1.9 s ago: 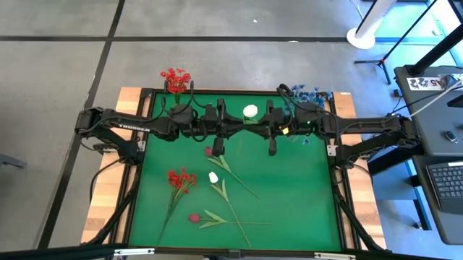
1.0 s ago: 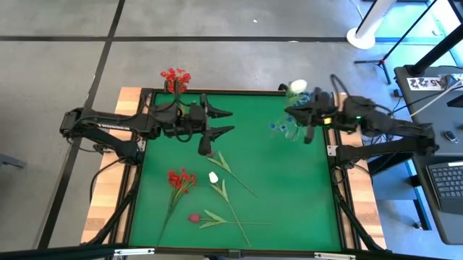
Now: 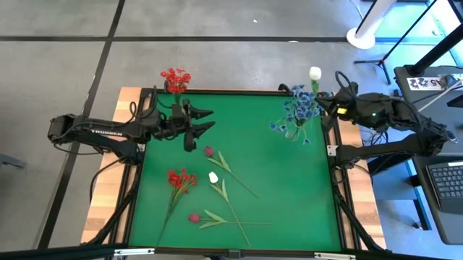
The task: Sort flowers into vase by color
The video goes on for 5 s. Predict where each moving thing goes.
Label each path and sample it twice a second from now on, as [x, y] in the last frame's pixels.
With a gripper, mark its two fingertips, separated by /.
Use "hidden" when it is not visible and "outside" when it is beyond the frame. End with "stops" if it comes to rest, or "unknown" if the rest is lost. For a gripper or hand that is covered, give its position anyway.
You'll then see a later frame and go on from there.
white tulip: [313, 90] [307, 94] [303, 103] [303, 111] [304, 118] [299, 119] [287, 117] [287, 117] [286, 117] [285, 116] [289, 118]
robot's right gripper: [315, 99]/[315, 99] [308, 99]/[308, 99] [305, 106]/[305, 106] [303, 111]/[304, 110] [308, 116]/[316, 107] [307, 122]/[315, 113] [311, 119]/[320, 111] [297, 115]/[303, 104] [282, 119]/[288, 107] [286, 117]/[291, 106] [290, 111]/[290, 111]

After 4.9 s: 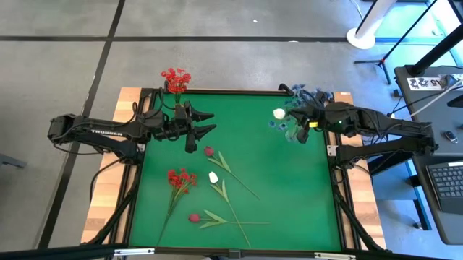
white tulip: [287, 118] [297, 115] [301, 123] [301, 126] stops
robot's left gripper: [214, 116]/[216, 126] [214, 117]/[216, 126] [214, 117]/[216, 126] [214, 117]/[216, 126] [214, 117]/[216, 127] [214, 119]/[216, 128] [214, 121]/[216, 130] [214, 122]/[216, 131] [213, 127]/[215, 136] [202, 126]/[203, 136] [202, 129]/[203, 139]
robot's right gripper: [289, 112]/[289, 111] [301, 108]/[301, 108] [303, 116]/[303, 116] [302, 123]/[304, 119] [312, 123]/[320, 112] [306, 127]/[310, 115] [294, 118]/[297, 104] [263, 138]/[268, 123] [245, 167]/[250, 153] [232, 175]/[237, 163] [229, 176]/[234, 165]

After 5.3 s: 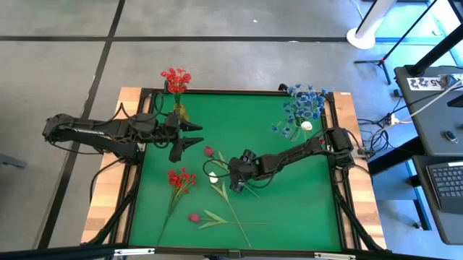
dark pink tulip: [226, 168] [226, 165] [224, 152] [217, 127] [211, 119] [208, 123] [204, 121] [201, 119] [194, 115] [178, 105] [173, 104]
robot's left gripper: [202, 129]/[203, 139] [202, 128]/[203, 138] [193, 119]/[193, 130] [192, 123]/[192, 133] [209, 128]/[209, 138] [220, 125]/[221, 135] [220, 125]/[220, 129] [220, 128]/[220, 128] [205, 117]/[205, 117] [187, 106]/[187, 106] [177, 111]/[177, 111]
robot's right gripper: [230, 176]/[235, 166] [237, 173]/[238, 172] [236, 161]/[236, 160] [230, 136]/[230, 136] [223, 130]/[223, 129] [223, 133]/[223, 132] [223, 134]/[223, 133] [223, 138]/[224, 135] [236, 131]/[240, 120] [240, 130]/[243, 120] [241, 131]/[244, 121]

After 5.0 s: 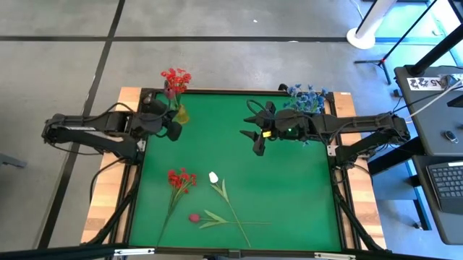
dark pink tulip: [173, 104] [190, 116] [161, 102] [149, 92] [150, 90] [160, 93] [165, 94] [170, 94] [174, 95] [178, 94] [179, 94]
robot's left gripper: [177, 111]/[177, 111] [198, 126]/[198, 126] [173, 108]/[173, 108] [159, 96]/[159, 96] [157, 91]/[157, 91] [164, 94]/[164, 94] [169, 98]/[169, 98] [176, 102]/[177, 102] [177, 103]/[177, 103] [176, 106]/[180, 109] [170, 103]/[178, 109]

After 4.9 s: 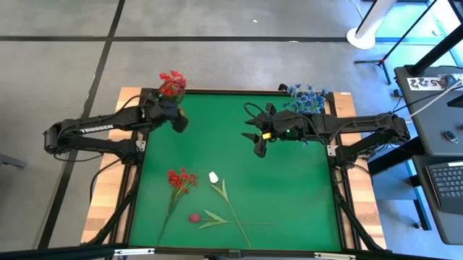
red flower bunch: [177, 194] [177, 194] [177, 194] [177, 194] [178, 194] [179, 193] [181, 190] [184, 179] [188, 141] [186, 129] [165, 107]
robot's left gripper: [172, 104]/[180, 110] [172, 115]/[178, 123] [167, 156]/[171, 164] [166, 179]/[172, 186] [167, 193]/[174, 200] [174, 200]/[181, 207] [176, 197]/[180, 200] [185, 184]/[185, 185] [186, 140]/[186, 140] [199, 141]/[199, 141] [176, 109]/[177, 109]

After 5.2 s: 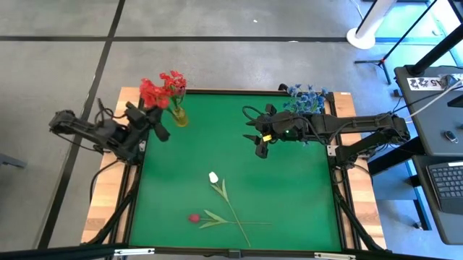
red flower bunch: [157, 97] [155, 91] [159, 88] [165, 90] [168, 92] [171, 94] stops
robot's left gripper: [165, 101]/[165, 102] [161, 91]/[161, 91] [164, 89]/[164, 89] [173, 95]/[174, 95] [179, 100]/[180, 100] [178, 101]/[181, 103] [176, 100]/[184, 107] [173, 107]/[181, 115] [177, 136]/[180, 146] [186, 155]/[187, 167] [193, 167]/[195, 179]
robot's right gripper: [244, 135]/[247, 124] [244, 135]/[247, 124] [244, 135]/[247, 124] [244, 135]/[247, 124] [243, 135]/[246, 124] [243, 135]/[246, 124] [243, 134]/[247, 123] [244, 134]/[247, 123] [251, 143]/[254, 133] [248, 182]/[248, 170] [237, 199]/[240, 189]

